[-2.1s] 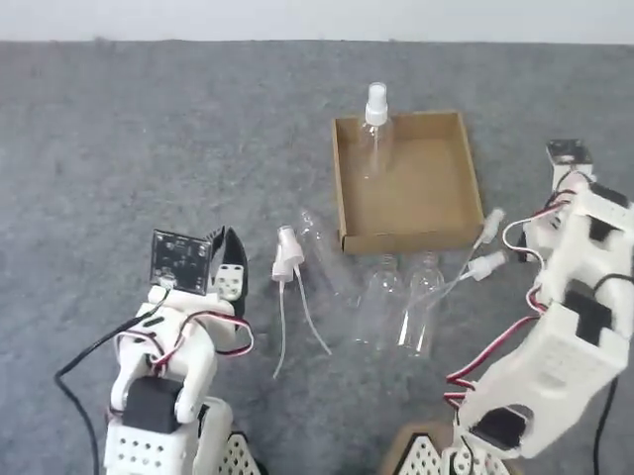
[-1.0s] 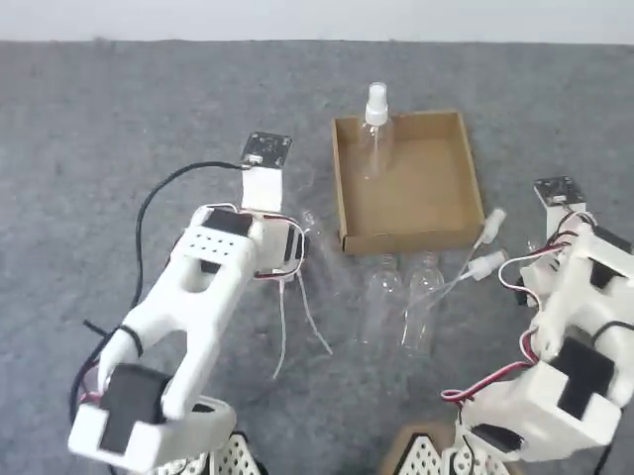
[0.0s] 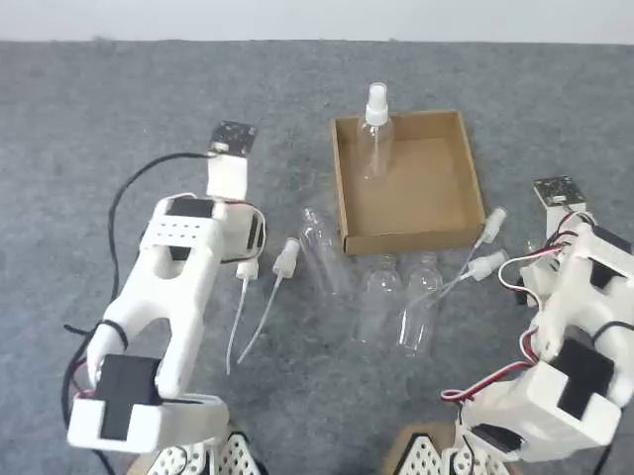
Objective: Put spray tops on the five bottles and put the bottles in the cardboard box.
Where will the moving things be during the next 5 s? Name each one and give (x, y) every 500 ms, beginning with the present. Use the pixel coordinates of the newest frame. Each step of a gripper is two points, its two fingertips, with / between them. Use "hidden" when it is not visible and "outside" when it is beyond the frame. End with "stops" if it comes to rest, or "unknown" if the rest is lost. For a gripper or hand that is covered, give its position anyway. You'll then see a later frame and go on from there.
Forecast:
white spray top: (242, 293) (242, 293) (224, 292) (219, 297) (217, 299) (218, 300) stops
clear plastic bottle: (550, 287) (550, 287) (550, 287) (545, 283) (543, 281) (545, 279) (550, 276) (553, 272) (555, 269) stops
left gripper: (234, 240)/(260, 243) (239, 257)/(259, 260) (227, 253)/(245, 257) (221, 258)/(238, 261) (218, 259)/(236, 262) (219, 260)/(236, 263) stops
right gripper: (520, 302)/(565, 289) (520, 302)/(565, 289) (522, 302)/(566, 289) (529, 279)/(571, 271) (527, 272)/(568, 266) (530, 269)/(569, 268) (534, 269)/(574, 272) (534, 274)/(574, 269) (536, 279)/(575, 265) (534, 281)/(576, 268) (535, 282)/(577, 269)

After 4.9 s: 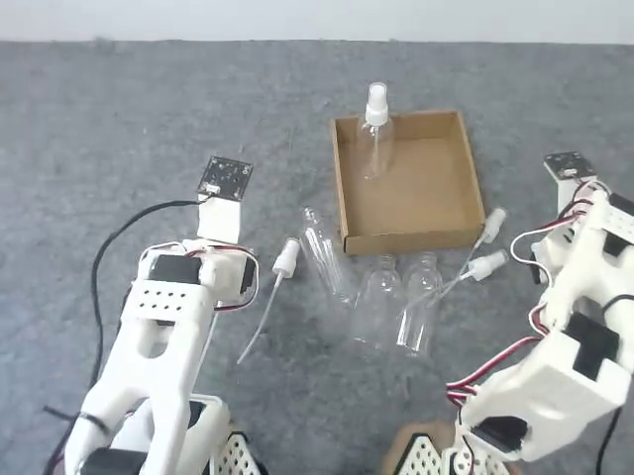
white spray top: (219, 304) (219, 304) (193, 239) (192, 203) (209, 187) (225, 171) (214, 160) (251, 196) (271, 223) (278, 230) (283, 232)
clear plastic bottle: (559, 269) (559, 269) (472, 231) (406, 230) (354, 254) (302, 277) (294, 287) (303, 279) (305, 274) stops
left gripper: (220, 264)/(238, 267) (220, 264)/(238, 267) (189, 180)/(214, 182) (179, 137)/(208, 136) (184, 121)/(212, 117) (189, 105)/(217, 98) (167, 95)/(195, 83) (219, 135)/(246, 126) (247, 167)/(276, 163) (239, 168)/(275, 166) (224, 163)/(269, 162)
right gripper: (536, 282)/(578, 269) (532, 284)/(577, 270) (448, 223)/(489, 208) (380, 215)/(418, 195) (323, 244)/(360, 215) (267, 272)/(301, 235) (258, 284)/(291, 244) (264, 276)/(297, 234) (269, 267)/(302, 226) (270, 262)/(303, 223) (268, 258)/(304, 222)

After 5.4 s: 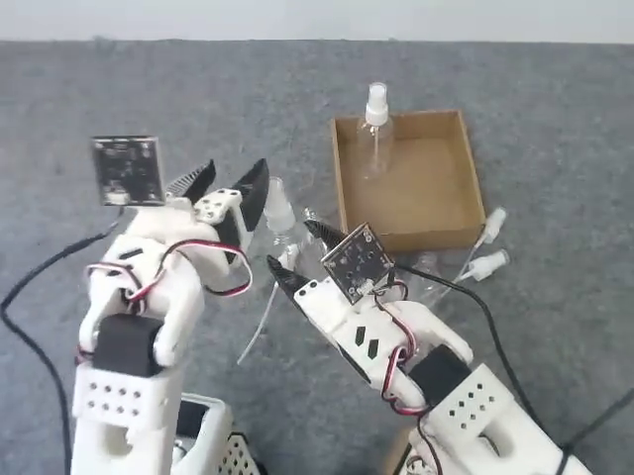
white spray top: (287, 235) (287, 237) (313, 184) (291, 158) (296, 177) (274, 181) (273, 201) (310, 196) (424, 138) (449, 108) (445, 105)
clear plastic bottle: (303, 271) (304, 272) (321, 220) (301, 201) (307, 219) (283, 223) (280, 239) (318, 227) (424, 167) (446, 135) (441, 133)
left gripper: (212, 159)/(265, 158) (198, 159)/(252, 154) (200, 214)/(247, 210) (229, 226)/(295, 239) (230, 226)/(296, 242) (235, 228)/(299, 250) (238, 228)/(302, 253) (237, 228)/(302, 247) (238, 230)/(304, 248) (221, 223)/(241, 229) (216, 222)/(223, 223)
right gripper: (267, 255)/(304, 221) (268, 254)/(306, 221) (289, 199)/(333, 173) (267, 175)/(317, 153) (272, 194)/(319, 168) (249, 196)/(297, 166) (247, 216)/(294, 187) (277, 205)/(326, 179) (396, 140)/(442, 130) (422, 106)/(466, 102) (419, 105)/(462, 101)

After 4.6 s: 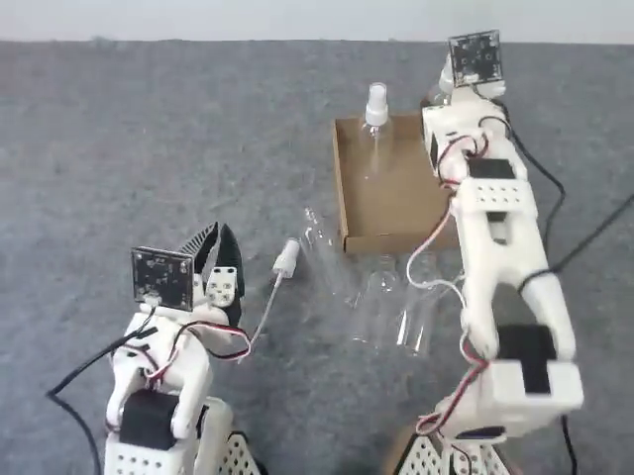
right gripper: (422, 102)/(466, 98) (418, 106)/(461, 102) (416, 108)/(459, 105) (416, 108)/(459, 105) (416, 108)/(459, 105) (418, 109)/(464, 106) (418, 109)/(469, 106) (420, 114)/(473, 110) (426, 107)/(481, 103) (441, 122)/(498, 117) (447, 186)/(503, 180)

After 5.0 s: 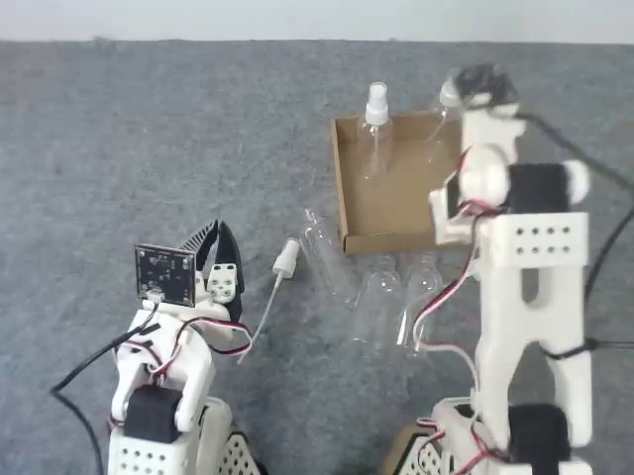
clear plastic bottle: (326, 257) (326, 257) (326, 257) (326, 257) (324, 257) (316, 261) stops
white spray top: (477, 248) (477, 248) (477, 248) (477, 248) (475, 248) (474, 252) (477, 265) (480, 278) (487, 286) (492, 282) (494, 281)
white spray top: (463, 278) (463, 278) (463, 278) (463, 278) (463, 278) (463, 278) (467, 286) (471, 294) (477, 304) (477, 307) hidden
right gripper: (447, 186)/(503, 180) (473, 228)/(525, 228) (517, 203)/(557, 222) (507, 205)/(543, 226) (482, 201)/(518, 224) (477, 220)/(515, 239) (481, 241)/(519, 256) (485, 263)/(524, 273) (490, 285)/(531, 291) (470, 274)/(515, 276) (400, 287)/(447, 279)

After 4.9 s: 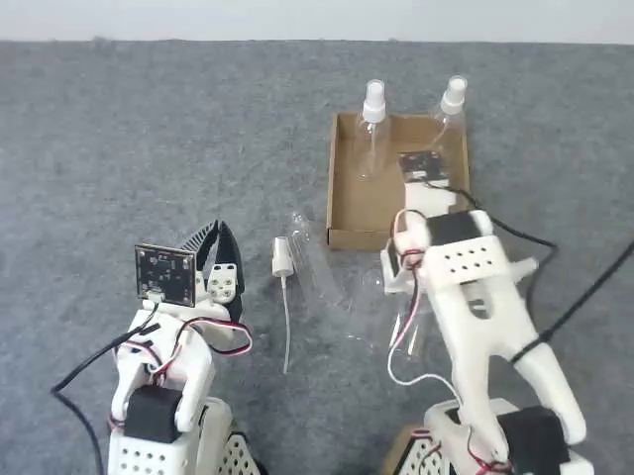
white spray top: (284, 289) (284, 289) (284, 289) (284, 289) (284, 289) (284, 289) (284, 289) (284, 289) (283, 289) (269, 290) (259, 287)
clear plastic bottle: (414, 307) (441, 294) (468, 280) (495, 267) (590, 278) (622, 284) (611, 286) (604, 285) (599, 282) stops
left gripper: (217, 220)/(223, 221) (217, 221)/(223, 222) (217, 222)/(224, 223) (217, 224)/(224, 225) (219, 225)/(232, 227) (237, 231)/(257, 234) (266, 241)/(293, 243) (261, 247)/(290, 248) (251, 252)/(280, 253) (258, 255)/(282, 256) (256, 249)/(278, 252)
right gripper: (394, 289)/(442, 281) (421, 281)/(468, 271) (448, 273)/(493, 262) (475, 265)/(519, 252) (567, 286)/(600, 270) (598, 292)/(631, 275) (588, 286)/(629, 273) (580, 284)/(622, 270) (573, 282)/(615, 267) stops

